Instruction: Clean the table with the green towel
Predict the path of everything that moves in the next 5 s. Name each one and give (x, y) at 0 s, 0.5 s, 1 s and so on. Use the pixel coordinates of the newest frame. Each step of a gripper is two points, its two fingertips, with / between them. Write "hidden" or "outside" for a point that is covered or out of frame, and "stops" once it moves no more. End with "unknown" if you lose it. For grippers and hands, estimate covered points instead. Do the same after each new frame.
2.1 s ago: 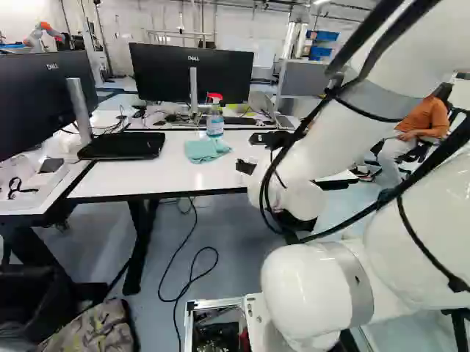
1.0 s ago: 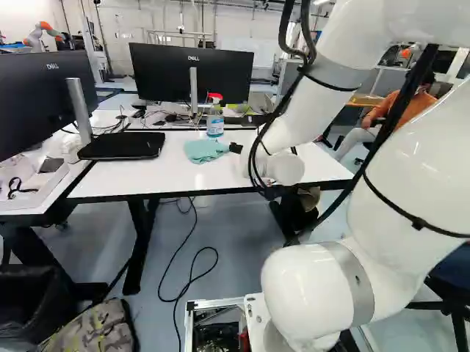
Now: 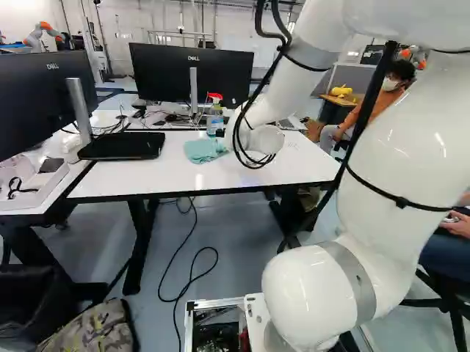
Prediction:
robot's right gripper: (221, 133)/(248, 132) (216, 128)/(243, 128) (209, 129)/(235, 130) (202, 133)/(227, 133) (195, 138)/(220, 138) (194, 140)/(219, 138) (196, 144)/(221, 140) (198, 146)/(222, 142) (198, 148)/(222, 144) (201, 148)/(218, 145) (209, 147)/(211, 147)

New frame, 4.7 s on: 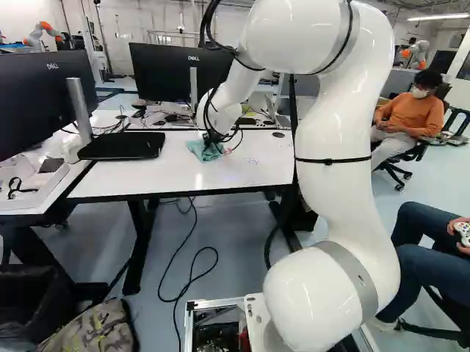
green towel: (206, 150) (206, 150) (207, 150) (211, 149) (213, 148) (220, 149) (229, 151) (237, 152) (243, 153) stops
robot's right gripper: (205, 148)/(214, 146) (209, 145)/(211, 145) (210, 143)/(212, 143) (213, 141)/(215, 141) (213, 138)/(216, 137) (217, 140)/(220, 139) (226, 140)/(228, 140) (237, 141)/(240, 141) (247, 141)/(249, 141) (246, 142)/(249, 142) (246, 147)/(248, 147)

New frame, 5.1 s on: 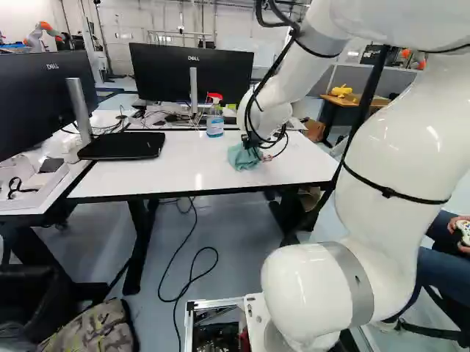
robot's right gripper: (246, 149)/(248, 148) (245, 152)/(248, 152) (246, 157)/(249, 157) (246, 158)/(249, 158) (246, 157)/(249, 157) (252, 155)/(254, 155) (257, 158)/(259, 158) (248, 160)/(250, 160) (244, 156)/(246, 156) (249, 153)/(252, 153) (256, 156)/(258, 156)

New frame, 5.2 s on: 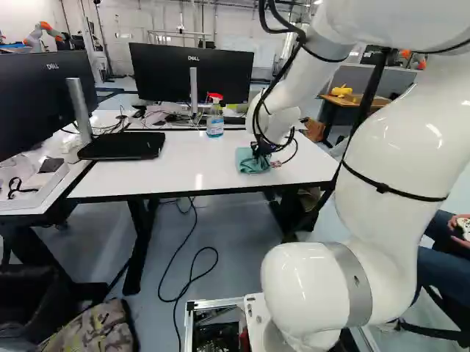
green towel: (253, 160) (247, 162) (245, 159) (245, 158) (241, 160) (237, 166) (236, 169) (236, 169) (238, 161) (241, 156) (244, 153)
robot's right gripper: (255, 159)/(258, 159) (248, 161)/(250, 161) (245, 156)/(247, 156) (247, 154)/(249, 154) (240, 152)/(242, 152) (235, 160)/(238, 160) (235, 159)/(238, 160) (235, 159)/(238, 159) (239, 149)/(241, 149) (240, 145)/(243, 145) (246, 141)/(248, 141)

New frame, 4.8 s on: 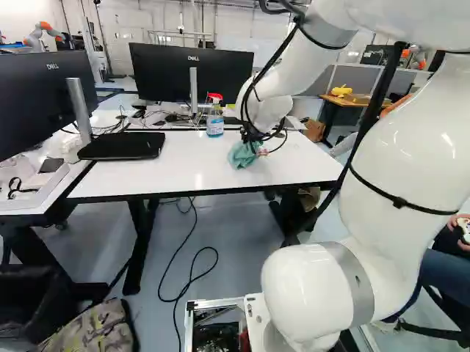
green towel: (244, 154) (245, 153) (244, 155) (244, 155) (245, 156) (245, 156) (245, 156) (245, 156) (250, 155) stops
robot's right gripper: (245, 143)/(247, 143) (246, 141)/(248, 141) (245, 147)/(247, 147) (245, 151)/(247, 151) (245, 156)/(247, 157) (245, 156)/(247, 156) (245, 158)/(247, 158) (244, 157)/(247, 157) (252, 155)/(254, 156) (258, 158)/(261, 158) (253, 162)/(255, 162)

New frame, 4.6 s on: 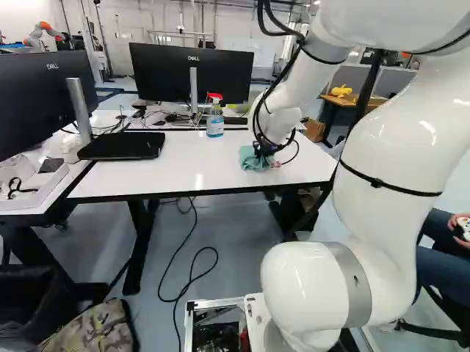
green towel: (256, 158) (250, 158) (245, 158) (245, 158) (250, 158) (254, 158) (252, 160) (251, 160) (251, 160) (252, 162) (253, 165)
robot's right gripper: (258, 159)/(260, 159) (251, 162)/(253, 162) (244, 158)/(246, 158) (243, 153)/(246, 153) (251, 152)/(254, 152) (257, 156)/(259, 157) (252, 159)/(254, 159) (251, 159)/(254, 159) (252, 153)/(255, 153) stops

